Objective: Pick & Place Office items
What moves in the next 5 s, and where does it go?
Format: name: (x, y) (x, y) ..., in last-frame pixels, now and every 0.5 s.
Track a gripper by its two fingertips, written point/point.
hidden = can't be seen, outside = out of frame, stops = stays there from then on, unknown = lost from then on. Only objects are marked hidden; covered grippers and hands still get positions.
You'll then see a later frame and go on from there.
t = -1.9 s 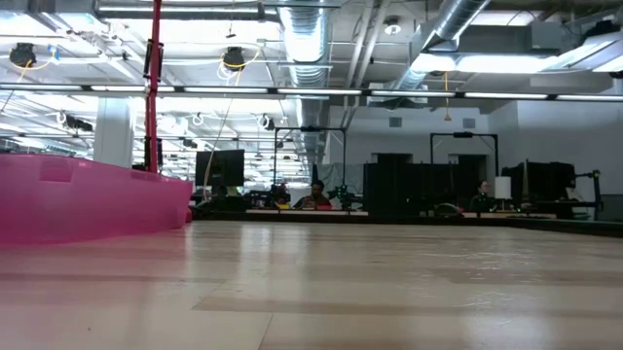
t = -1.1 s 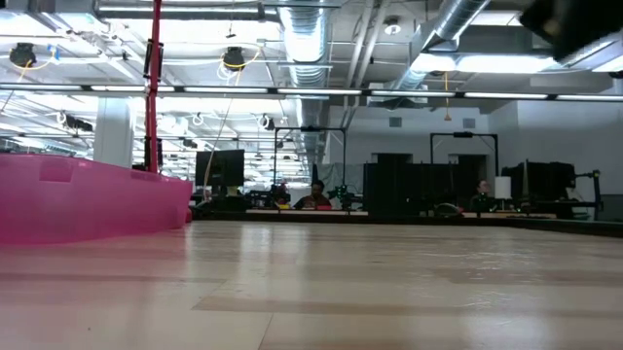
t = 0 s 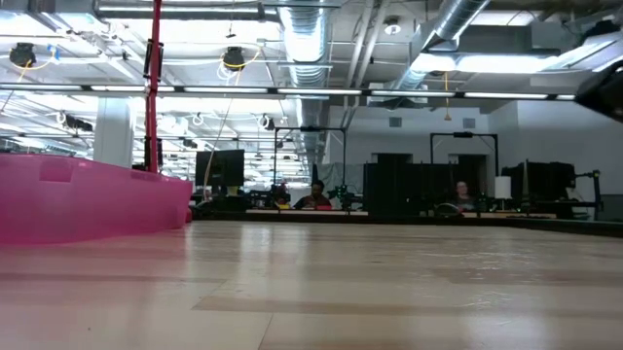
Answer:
small red box: hidden hidden hidden hidden (491, 141) (405, 24) (367, 5) hidden hidden hidden hidden
robot's right gripper: outside outside outside outside (513, 156)/(488, 149) (412, 19)/(397, 32) (371, 1)/(355, 22) outside/(334, 5) outside outside outside

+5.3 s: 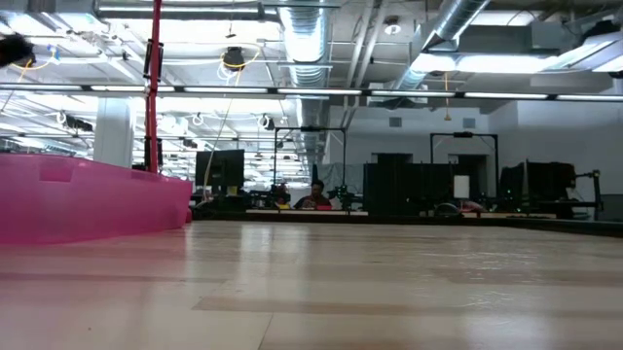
robot's left gripper: outside outside outside (9, 157)/outside (159, 92)/(130, 73) (126, 85)/(104, 74) (129, 126)/(110, 119) (118, 80)/(93, 65) (134, 70)/(113, 57) (164, 85)/(152, 77) (158, 91)/(147, 84)
robot's right gripper: outside outside outside outside outside outside outside/(466, 26) (416, 71)/(397, 85) (491, 88)/(471, 99) (526, 72)/(504, 82) (547, 61)/(519, 76)

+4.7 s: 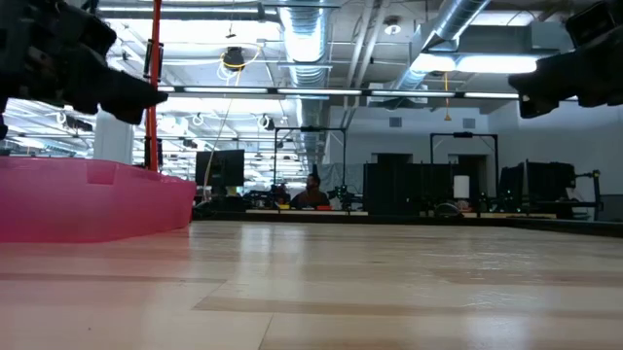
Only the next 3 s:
robot's left gripper: (167, 95)/(156, 88) (157, 79)/(145, 73) (164, 98)/(153, 92) (165, 114)/(155, 109) stops
robot's right gripper: (534, 69)/(509, 81) (562, 55)/(529, 71) (567, 49)/(533, 69) stops

